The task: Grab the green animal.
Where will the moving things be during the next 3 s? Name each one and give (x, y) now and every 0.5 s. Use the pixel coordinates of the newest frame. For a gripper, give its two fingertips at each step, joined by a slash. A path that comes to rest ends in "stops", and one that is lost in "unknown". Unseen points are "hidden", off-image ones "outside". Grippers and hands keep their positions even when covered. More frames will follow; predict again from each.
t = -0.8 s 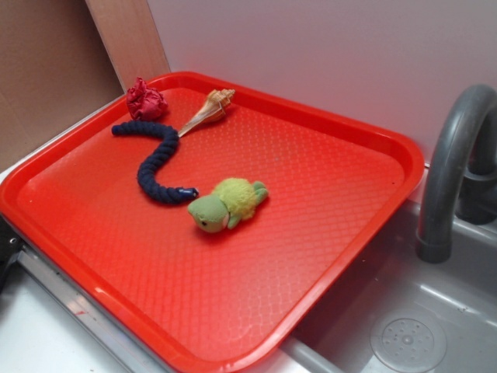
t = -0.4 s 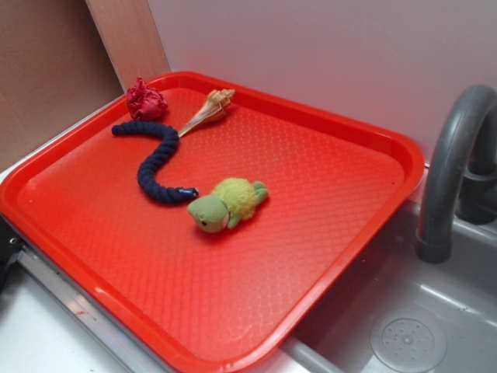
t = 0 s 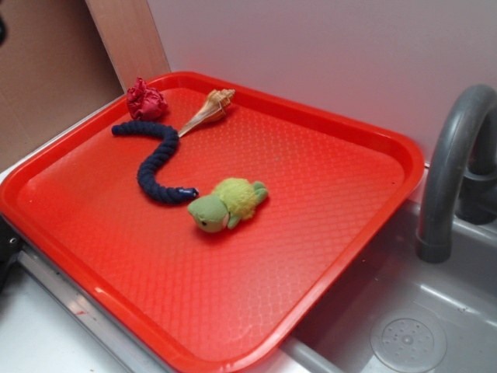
black robot gripper: outside (59, 53)/(89, 68) (118, 106)/(157, 125) (168, 153)/(212, 176) (175, 173)/(219, 199) (182, 193)/(225, 222) (189, 213)/(231, 245)

